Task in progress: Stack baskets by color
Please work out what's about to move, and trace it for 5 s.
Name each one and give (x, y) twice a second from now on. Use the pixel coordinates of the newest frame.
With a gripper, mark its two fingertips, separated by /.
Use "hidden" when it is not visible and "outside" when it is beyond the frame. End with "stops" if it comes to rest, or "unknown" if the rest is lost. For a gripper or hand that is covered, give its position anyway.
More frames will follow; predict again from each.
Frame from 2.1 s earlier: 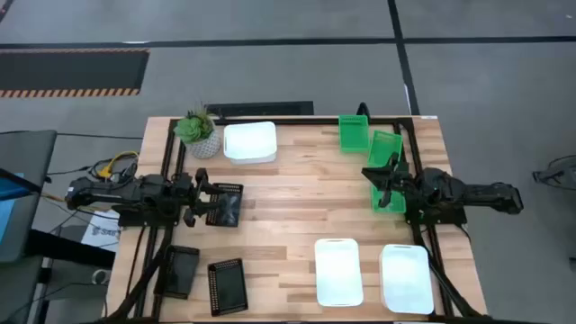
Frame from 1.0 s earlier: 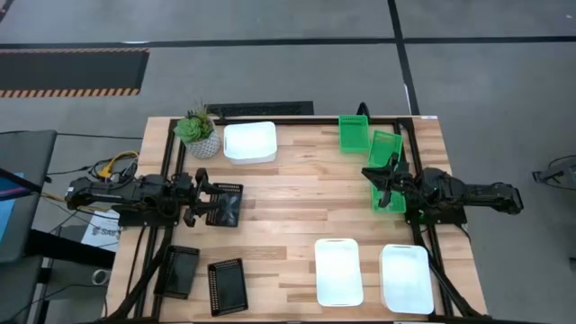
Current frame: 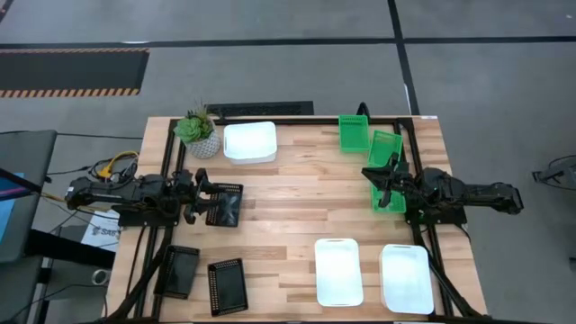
robot's left gripper: (227, 191)/(224, 202) (225, 186)/(223, 195) (225, 176)/(223, 184) (208, 208)/(214, 218) (188, 238)/(192, 250) (185, 234)/(185, 247) (188, 240)/(187, 253) (190, 245)/(188, 251) (189, 244)/(187, 254) (192, 248)/(189, 258) (191, 251)/(191, 251)

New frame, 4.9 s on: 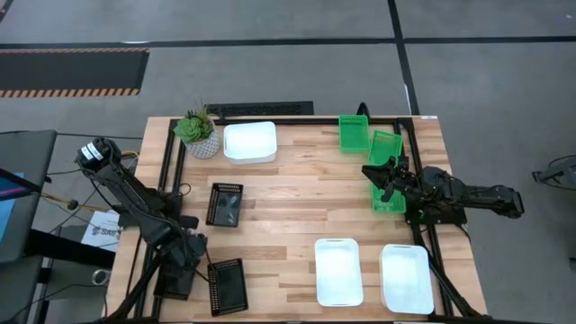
black plastic basket: (176, 273) (183, 276) (190, 279) (219, 237) (219, 202) (222, 198) (223, 201) stops
robot's left gripper: (191, 250)/(191, 253) (189, 257)/(189, 257) (198, 256)/(198, 256) (229, 210)/(229, 210) (229, 173)/(229, 173) (233, 181)/(233, 181) stops

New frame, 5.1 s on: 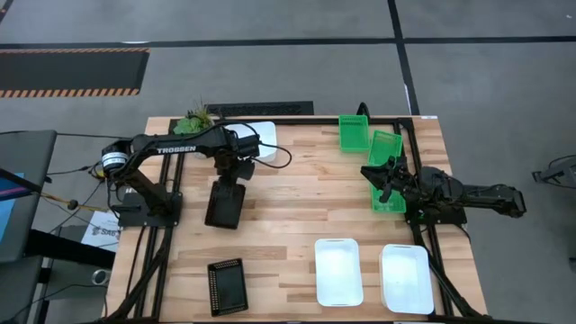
black plastic basket: (228, 287) (228, 287) (228, 287) (228, 287) (228, 286) (228, 284) (227, 283) (225, 272) (224, 235) (222, 199) (221, 204)
robot's left gripper: (233, 182)/(232, 185) (234, 196)/(233, 202) (236, 233)/(235, 242) (231, 245)/(233, 259) (226, 251)/(228, 264) (223, 254)/(224, 262) (223, 261)/(223, 261) (226, 247)/(226, 247) (227, 203)/(227, 203) (226, 178)/(226, 178) (226, 183)/(226, 183)

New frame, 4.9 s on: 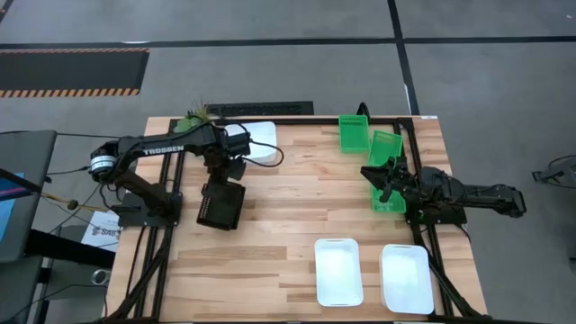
robot's left gripper: (224, 183)/(224, 183) (229, 183)/(229, 183) (231, 183)/(231, 183) (231, 182)/(231, 182) (229, 181)/(229, 181) (226, 185)/(226, 185) (227, 186)/(226, 188) (229, 182)/(226, 188) (233, 186)/(232, 187) (232, 190)/(232, 190) (251, 178)/(251, 178)

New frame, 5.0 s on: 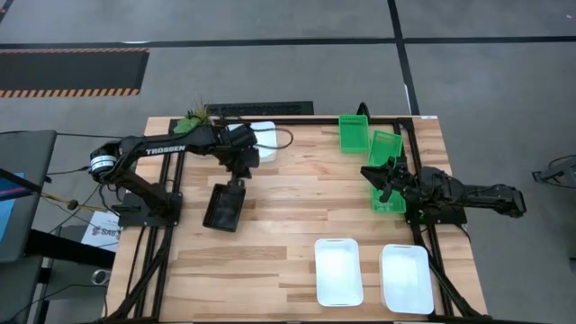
white plastic basket: (338, 272) (338, 272) (338, 272) (338, 272) (334, 267) (325, 251) (315, 220) (297, 168) (270, 123) (255, 115) (250, 125)
robot's left gripper: (251, 178)/(251, 178) (293, 190)/(290, 202) (318, 201)/(317, 212) (334, 224)/(333, 235) (331, 232)/(329, 242) (319, 231)/(319, 231) (306, 198)/(306, 198) (286, 150)/(286, 150) (235, 105)/(235, 105) (226, 122)/(226, 122) (227, 133)/(227, 133)

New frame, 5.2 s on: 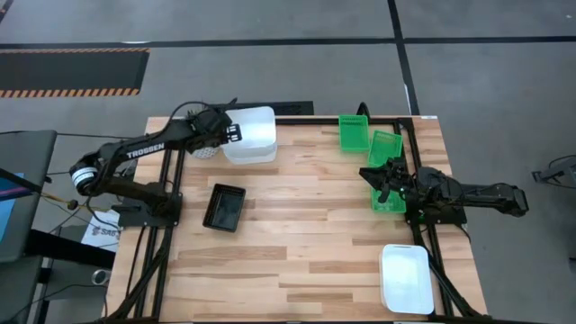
white plastic basket: (248, 129) (251, 133) (254, 138) (259, 141) (262, 143) stops
white plastic basket: (250, 142) (251, 143) (254, 144) (259, 145) (262, 146) stops
white plastic basket: (406, 279) (406, 279) (406, 279) (406, 279) (406, 279) (406, 279) (403, 277) (391, 270) (378, 263) (353, 252) (308, 239)
robot's left gripper: (224, 135)/(224, 135) (222, 135)/(222, 135) (231, 142)/(231, 142) (233, 141)/(238, 141) (239, 130)/(250, 132) (268, 135)/(276, 142) (280, 158)/(285, 168) (281, 162)/(286, 173) (281, 162)/(286, 173) (277, 164)/(283, 175) (270, 161)/(276, 173)
robot's right gripper: (359, 172)/(360, 169) (359, 172)/(360, 169) (359, 172)/(360, 169) (359, 173)/(360, 170) (358, 177)/(359, 174) (363, 199)/(362, 197) (369, 229)/(369, 226) (400, 258)/(403, 254) (389, 265)/(394, 262) (332, 232)/(335, 228) (296, 229)/(297, 224)

